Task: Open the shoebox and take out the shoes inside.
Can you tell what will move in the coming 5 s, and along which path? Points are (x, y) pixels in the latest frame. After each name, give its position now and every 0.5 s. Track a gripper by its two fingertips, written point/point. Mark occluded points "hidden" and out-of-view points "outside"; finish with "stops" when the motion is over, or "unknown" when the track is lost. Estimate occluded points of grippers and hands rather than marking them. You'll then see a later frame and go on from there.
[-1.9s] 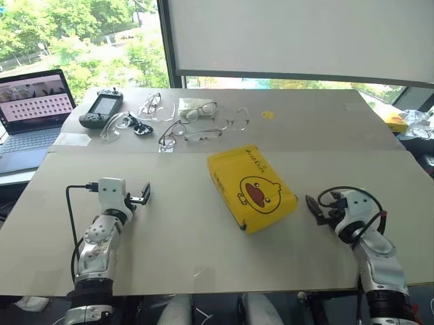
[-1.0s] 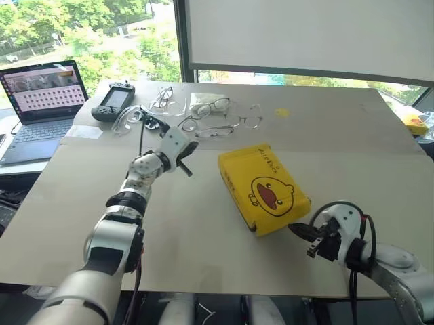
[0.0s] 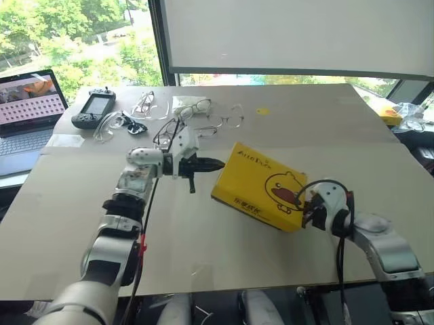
yellow duck shoebox: (261, 188) (224, 193) (221, 195) (218, 196) (216, 192) (216, 185) (214, 184) (213, 184) (211, 181) stops
pink knit shoe: hidden hidden hidden hidden hidden (212, 200) (212, 200) (211, 199) (207, 192) (205, 171) (318, 150)
left gripper: (224, 163)/(224, 165) (181, 183)/(181, 186) (150, 205)/(150, 207) (143, 172)/(149, 197) (146, 170)/(150, 201) (145, 181)/(149, 213) (151, 187)/(154, 219) (149, 192)/(155, 222) (152, 189)/(159, 220) (158, 188)/(163, 218) (164, 187)/(167, 217)
right gripper: (298, 209)/(299, 207) (261, 197)/(261, 195) (265, 197)/(265, 194) (269, 214)/(269, 212) (261, 189)/(263, 187) (253, 144)/(257, 142) (229, 178)/(234, 164) (229, 206)/(232, 182) (224, 198)/(230, 184) (224, 178)/(229, 167) (328, 160)/(331, 149)

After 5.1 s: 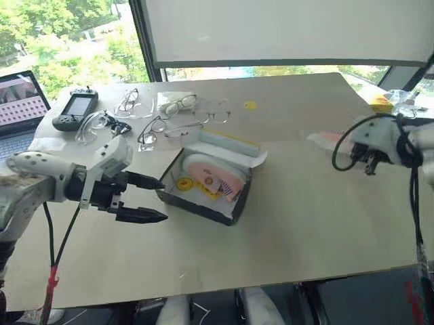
pink knit shoe: (340, 146) (315, 167) hidden (319, 171) stops
left gripper: (165, 187)/(168, 217) (163, 191)/(165, 221) (157, 176)/(164, 205) (147, 160)/(158, 187) (139, 155)/(154, 180) (139, 157)/(154, 181) (141, 158)/(155, 183) (143, 160)/(157, 185) (147, 160)/(162, 185) (152, 160)/(166, 185) (154, 168)/(169, 192)
right gripper: (349, 156)/(352, 145) (321, 181)/(332, 150) (214, 174)/(222, 149) (199, 173)/(208, 159) (193, 179)/(205, 167) (191, 185)/(204, 172) (192, 185)/(202, 173) (192, 186)/(201, 175) (209, 189)/(218, 178) (232, 202)/(241, 188) (232, 202)/(243, 191)

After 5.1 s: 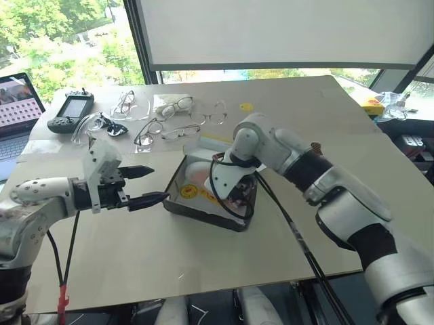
yellow duck shoebox: (214, 186) (214, 186) (214, 183) (214, 180) (212, 178) (221, 168) (219, 164) (178, 170) (181, 169) (185, 169) (187, 170)
pink knit shoe: (215, 182) (215, 182) (216, 179) (215, 176) (207, 173) hidden hidden (165, 166) (169, 157) (189, 129) (284, 102)
left gripper: (155, 170)/(170, 194) (153, 171)/(168, 195) (151, 166)/(167, 191) (152, 163)/(168, 187) (156, 162)/(171, 186) (160, 159)/(174, 185) (159, 158)/(172, 183) (144, 160)/(158, 184) (149, 154)/(164, 180) (159, 142)/(173, 174) (162, 160)/(174, 186)
right gripper: (231, 202)/(243, 191) (234, 198)/(247, 186) (232, 200)/(242, 190) (224, 197)/(233, 189) (207, 176)/(216, 171) (221, 162)/(229, 157) (218, 160)/(224, 155) (152, 176)/(160, 171) (157, 158)/(164, 153) (176, 115)/(180, 110) (275, 86)/(279, 82)

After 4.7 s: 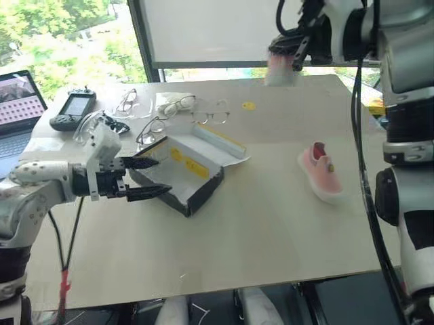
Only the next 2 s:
pink knit shoe: (283, 68) (285, 125) (285, 168) (283, 169) (284, 173)
left gripper: (159, 162)/(172, 188) (164, 159)/(175, 185) (161, 160)/(172, 186) (122, 158)/(143, 174) (88, 168)/(117, 175)
right gripper: (269, 49)/(272, 45) (280, 111)/(283, 107) (275, 158)/(279, 152) (298, 177)/(312, 173) (325, 195)/(353, 194)

